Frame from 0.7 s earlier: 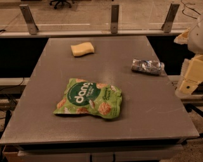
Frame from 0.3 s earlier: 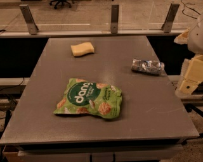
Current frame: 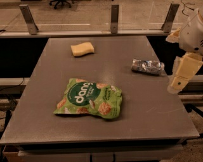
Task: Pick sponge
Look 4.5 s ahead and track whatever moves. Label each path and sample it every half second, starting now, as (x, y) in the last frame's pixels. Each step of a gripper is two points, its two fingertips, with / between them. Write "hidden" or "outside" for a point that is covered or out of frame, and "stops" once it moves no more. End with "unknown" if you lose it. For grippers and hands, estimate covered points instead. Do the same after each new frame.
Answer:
yellow sponge: (82, 49) (82, 49) (82, 49) (82, 49) (82, 49) (82, 49) (82, 49) (82, 45) (81, 41) (80, 38)
robot gripper with yellow fingers: (172, 91)/(167, 39) (143, 81)/(142, 37) (120, 70)/(123, 33) (103, 61)/(110, 31) (92, 57)/(103, 32) (86, 57)/(98, 35) (81, 57)/(93, 38) (82, 52)/(91, 37) (83, 47)/(88, 36) (84, 44)/(87, 35)

